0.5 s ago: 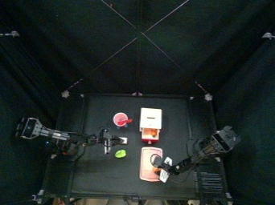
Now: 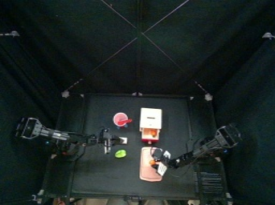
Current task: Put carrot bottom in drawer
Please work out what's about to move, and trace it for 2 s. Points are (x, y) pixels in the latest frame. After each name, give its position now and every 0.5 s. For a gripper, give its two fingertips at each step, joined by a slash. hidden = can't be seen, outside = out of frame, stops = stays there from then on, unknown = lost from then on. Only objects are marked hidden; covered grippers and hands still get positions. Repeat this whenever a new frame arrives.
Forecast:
orange carrot bottom piece: (153, 163) (155, 145) (155, 136) (154, 134) (152, 133)
robot's left gripper: (123, 140)/(123, 144) (123, 139)/(123, 144) (126, 139)/(126, 144) (129, 140)/(129, 145) (129, 140)/(129, 145)
robot's right gripper: (151, 167)/(154, 161) (152, 147)/(155, 142) (154, 138)/(158, 133) (152, 138)/(156, 133) (149, 137)/(154, 131)

